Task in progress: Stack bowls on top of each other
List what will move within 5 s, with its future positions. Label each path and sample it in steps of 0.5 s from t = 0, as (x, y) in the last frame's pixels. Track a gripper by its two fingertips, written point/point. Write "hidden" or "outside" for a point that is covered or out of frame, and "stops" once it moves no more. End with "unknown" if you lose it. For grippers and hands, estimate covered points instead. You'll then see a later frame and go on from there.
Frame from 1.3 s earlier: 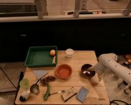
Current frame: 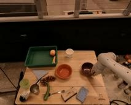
dark brown bowl: (88, 69) (87, 68) (86, 67) (85, 66) (84, 65) (82, 64) (81, 63) (80, 62) (79, 62) (77, 63) (76, 63)
robot's right gripper: (93, 76)/(92, 75) (92, 75)/(91, 75) (92, 74)/(91, 74) (91, 73)/(91, 72) (91, 72)/(90, 71) (90, 70)/(89, 70) (89, 69)/(88, 68) (87, 67)/(86, 67) (85, 67)/(85, 66) (84, 66)/(83, 66) (83, 67)/(83, 66)

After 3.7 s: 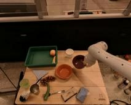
dark brown bowl: (79, 62) (78, 62) (77, 63) (75, 64) (74, 64) (73, 65) (71, 65) (70, 66) (69, 66) (67, 67) (66, 68)
robot's right gripper: (86, 67)/(85, 66) (85, 66)/(84, 66) (84, 66)/(83, 66) (83, 67)/(82, 67) (82, 68)/(81, 68) (81, 68)/(80, 68) (80, 69)/(79, 69) (78, 69)/(78, 69) (77, 69)/(76, 69) (76, 70)/(75, 70) (74, 71)/(74, 71)

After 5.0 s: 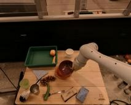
dark brown bowl: (66, 68) (66, 68) (66, 68) (65, 68) (65, 69) (65, 69) (64, 69) (64, 69) (64, 70) stops
robot's right gripper: (74, 71)/(74, 71) (73, 72)/(72, 72) (72, 72)/(71, 72) (71, 72)/(71, 72) (70, 73)/(69, 72) (70, 73)/(69, 73) (69, 73)/(69, 73) (69, 73)/(68, 73) (69, 73)/(68, 73) (70, 73)/(69, 72) (70, 73)/(70, 72)

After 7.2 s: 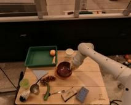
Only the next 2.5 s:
dark brown bowl: (64, 69) (65, 71) (66, 72) stops
robot's right gripper: (77, 72)/(66, 70) (77, 71)/(65, 69) (76, 70)/(64, 68) (77, 69)/(65, 67) (77, 66)/(64, 64) (77, 65)/(64, 63)

